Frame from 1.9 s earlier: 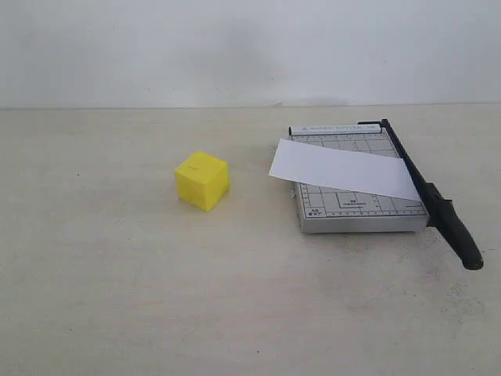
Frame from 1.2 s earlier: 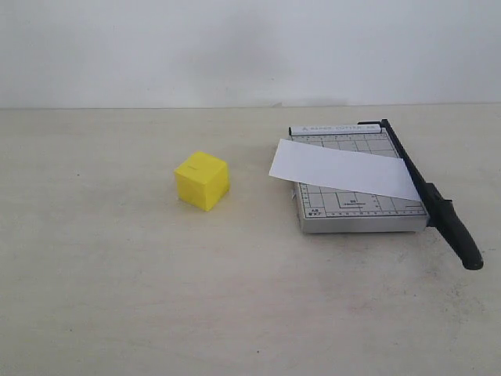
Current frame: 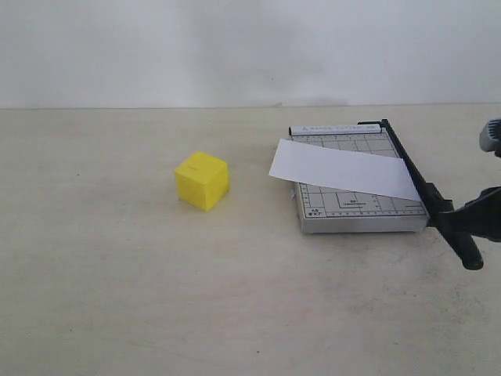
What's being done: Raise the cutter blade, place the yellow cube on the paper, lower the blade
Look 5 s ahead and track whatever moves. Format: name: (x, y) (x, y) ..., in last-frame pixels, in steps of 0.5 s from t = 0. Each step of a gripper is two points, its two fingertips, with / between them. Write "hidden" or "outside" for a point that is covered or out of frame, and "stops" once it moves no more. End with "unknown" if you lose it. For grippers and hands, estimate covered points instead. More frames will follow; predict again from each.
black cutter blade with handle: (435, 202) (435, 202) (442, 172) (451, 127) stops
robot's left gripper: outside outside outside outside outside outside outside outside (221, 127)/(224, 126) (313, 176)/(316, 179) (349, 165)/(352, 167)
robot's right gripper: outside (457, 222)/(499, 222) (481, 207)/(499, 207) outside outside outside outside outside outside outside outside

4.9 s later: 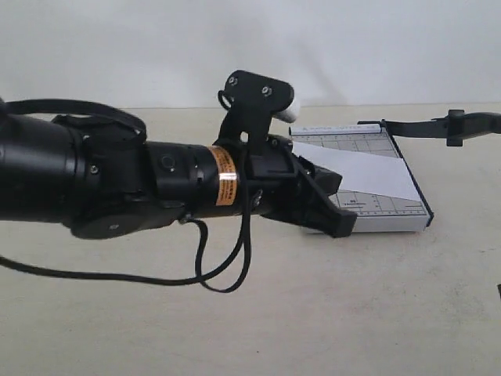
white paper strip: (344, 169) (344, 169) (345, 168) (362, 171) (370, 172) stops
robot's left gripper: (335, 181)/(338, 183) (368, 163)/(371, 165) (363, 175)/(365, 177) (379, 178)/(381, 180) (397, 175)/(399, 177) (412, 129)/(415, 131) (385, 142)/(389, 143) (163, 112)/(164, 115) outside outside outside

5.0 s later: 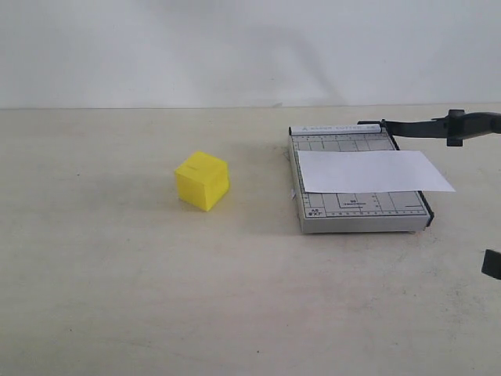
yellow cube: (202, 180) (202, 180) (202, 180) (202, 180) (202, 180) (202, 180) (198, 163) (192, 133) (186, 104) (331, 125) (373, 149)
robot's left gripper: outside outside outside outside (35, 172)/(38, 174) (146, 162)/(156, 165) (193, 133)/(237, 166) (192, 155)/(232, 181) (154, 121)/(189, 136) (361, 97)/(389, 139) (358, 130)/(392, 157)

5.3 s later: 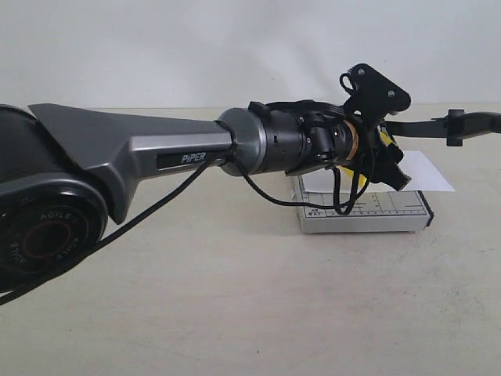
black cutter blade with handle: (451, 127) (451, 127) (451, 127) (451, 127) (451, 127) (451, 127) (451, 127) (451, 127) (451, 127) (451, 128) (449, 142)
robot's left gripper: (362, 132)/(396, 159) (366, 131)/(403, 160) (376, 98)/(418, 134) (347, 89)/(351, 91) (282, 163)/(283, 166) outside outside outside outside stops
robot's right gripper: outside outside outside outside outside outside outside outside outside (498, 112)/outside (492, 138)/outside

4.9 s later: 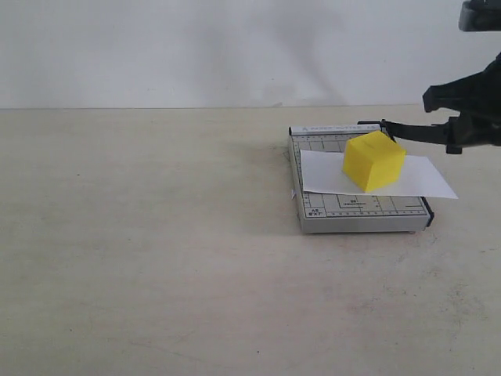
black cutter blade with handle: (450, 134) (438, 192) (436, 198) stops
robot's right gripper: (496, 125)/outside (475, 207)/(492, 209) (467, 227)/(484, 229) (465, 259)/outside outside outside outside stops

